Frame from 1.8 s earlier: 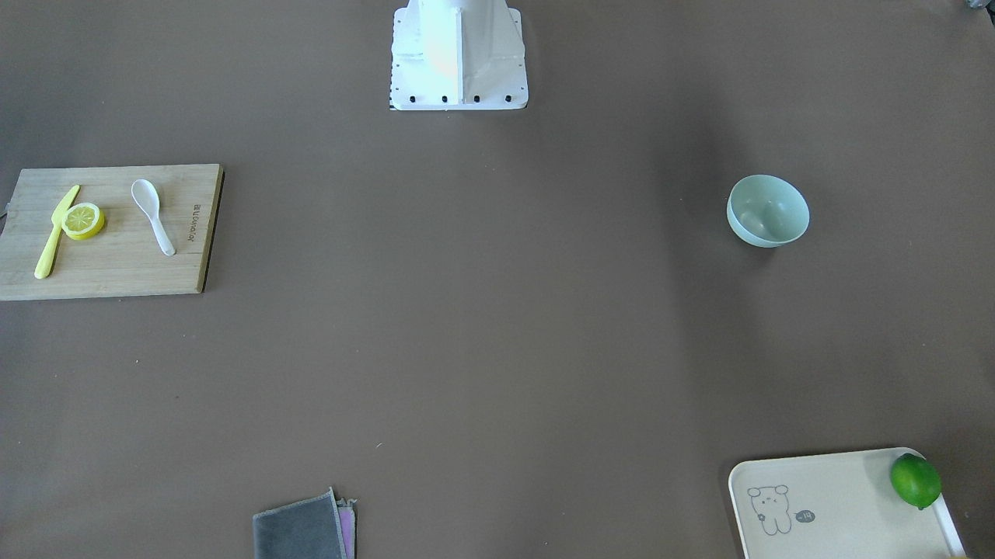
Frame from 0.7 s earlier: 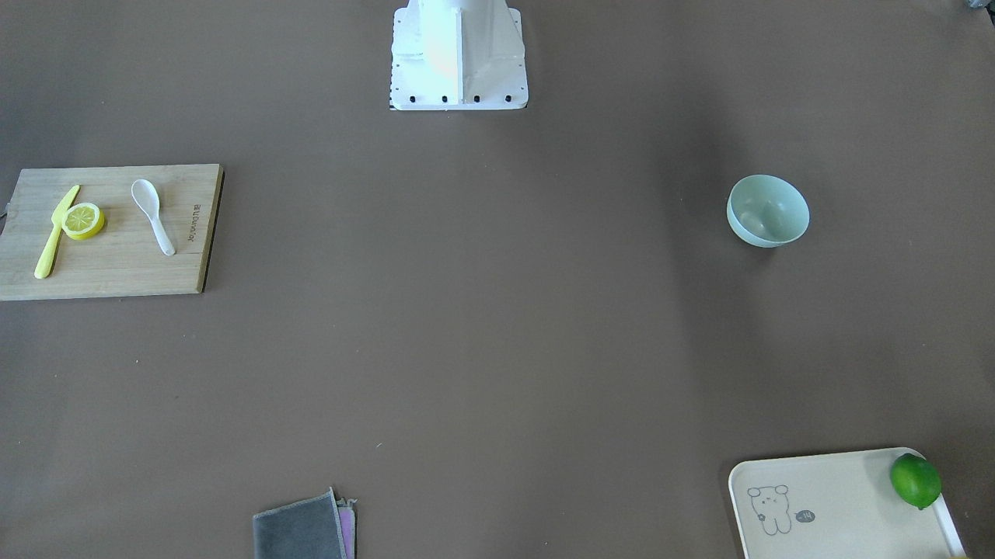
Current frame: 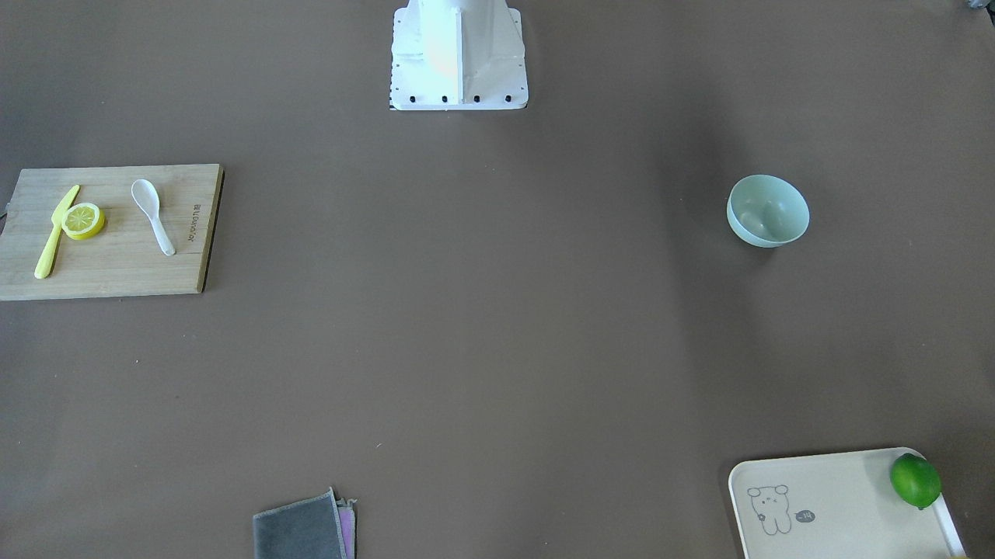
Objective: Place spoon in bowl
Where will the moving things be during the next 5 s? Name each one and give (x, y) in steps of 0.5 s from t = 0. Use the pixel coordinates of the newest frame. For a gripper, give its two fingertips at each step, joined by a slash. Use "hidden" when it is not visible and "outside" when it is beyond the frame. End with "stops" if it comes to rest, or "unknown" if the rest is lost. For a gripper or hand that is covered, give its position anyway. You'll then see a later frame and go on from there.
robot's left gripper: outside outside outside outside outside outside outside/(990, 210) (939, 260)/(882, 248) (864, 259)/(817, 245) (834, 243)/(791, 228) (817, 231)/(777, 215)

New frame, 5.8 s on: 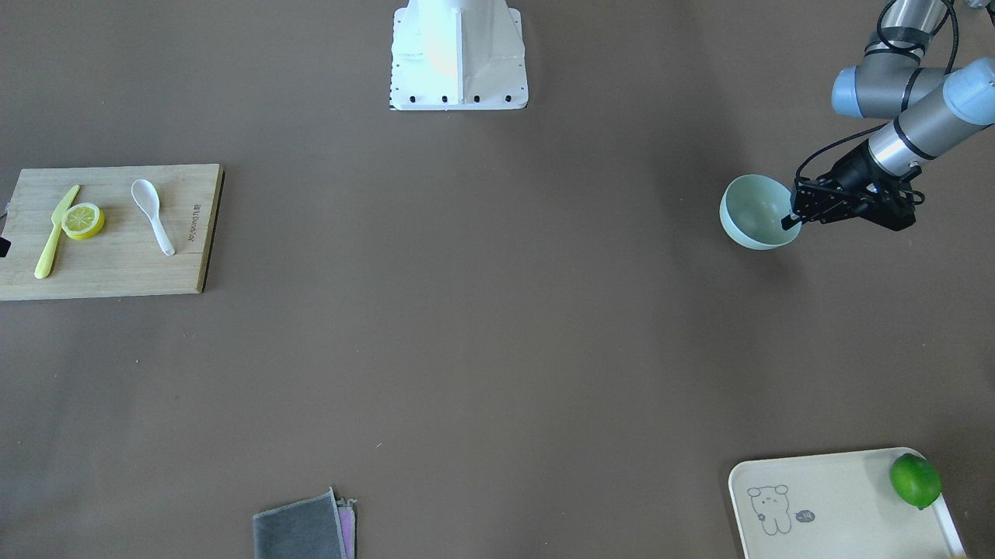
pale green bowl: (760, 211) (704, 235) (644, 256) (556, 258) (484, 258) (473, 252) (465, 249) stops
robot's left gripper: (784, 228)/(782, 227) (744, 248)/(742, 247) (675, 271)/(672, 271) (571, 272)/(569, 272) (513, 268)/(511, 267) (506, 264)/(504, 264) (503, 259)/(496, 258) (524, 259)/(475, 251) (538, 271)/(487, 254) (545, 276)/(494, 258) (547, 277)/(495, 259)
robot's right gripper: (5, 250)/outside (37, 246)/outside (106, 235)/(43, 246) (161, 226)/(100, 244) (182, 219)/(125, 239) (189, 221)/(132, 239) (191, 223)/(133, 239) (183, 221)/(126, 237) (187, 222)/(130, 238) (188, 218)/(132, 235) (188, 219)/(140, 234)

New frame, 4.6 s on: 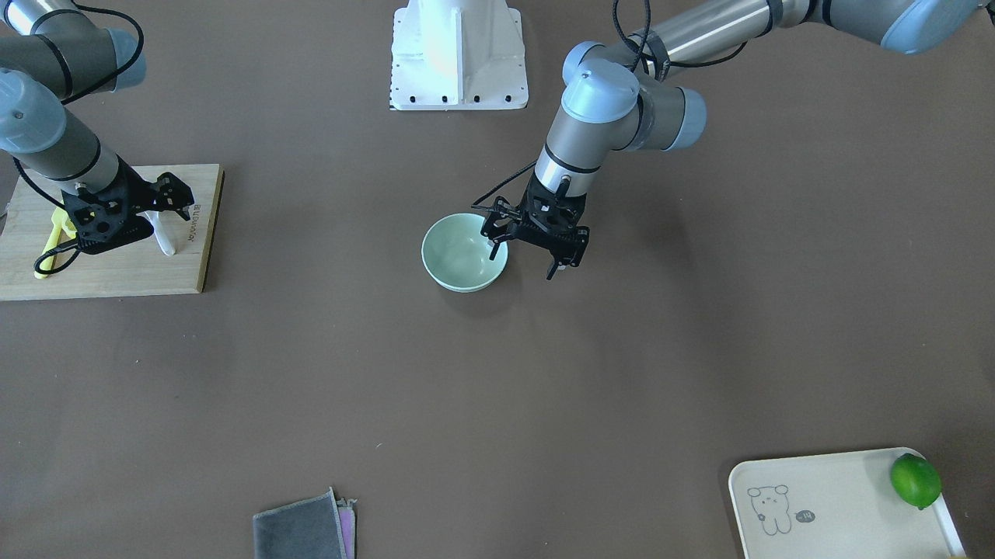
white spoon: (151, 214) (151, 214) (155, 214) (162, 213) (172, 210) (207, 216) (266, 224) (371, 237) (425, 256) (455, 278) (464, 280)
robot's left gripper: (545, 276)/(494, 258) (547, 278)/(495, 259) (551, 281)/(498, 263) (560, 286)/(507, 270) (595, 293)/(540, 276) (657, 293)/(601, 274) (777, 283)/(713, 262) (898, 252)/(824, 235) (933, 255)/(857, 239) (935, 258)/(859, 242) (932, 264)/(858, 248)
robot's right gripper: (188, 217)/(133, 235) (186, 220)/(142, 234) (181, 224)/(151, 234) (179, 227)/(169, 230) (187, 222)/(177, 226) (230, 231)/(219, 235) (289, 235)/(277, 239) (392, 245)/(380, 247) (446, 279)/(434, 280) (468, 299)/(457, 300) (474, 297)/(463, 297)

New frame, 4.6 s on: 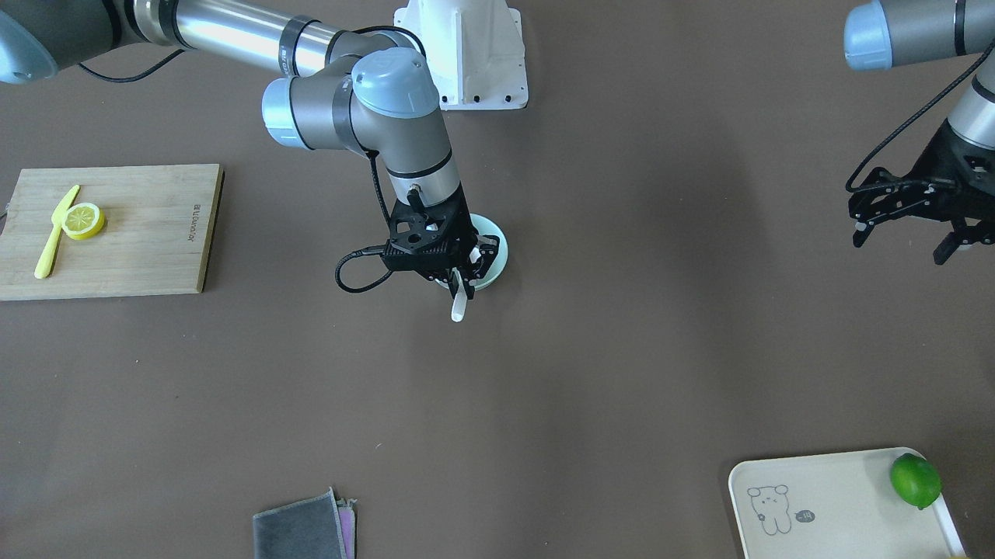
robot's left gripper: (934, 259)/(859, 243) (932, 267)/(858, 252) (930, 280)/(857, 263) (938, 276)/(864, 260) outside/(936, 245) outside/(989, 229) outside outside outside stops
robot's right gripper: (471, 299)/(460, 300) (475, 295)/(464, 295) (476, 288)/(461, 289) (462, 260)/(408, 262) (305, 246)/(234, 251) (119, 282)/(43, 278) outside outside outside stops

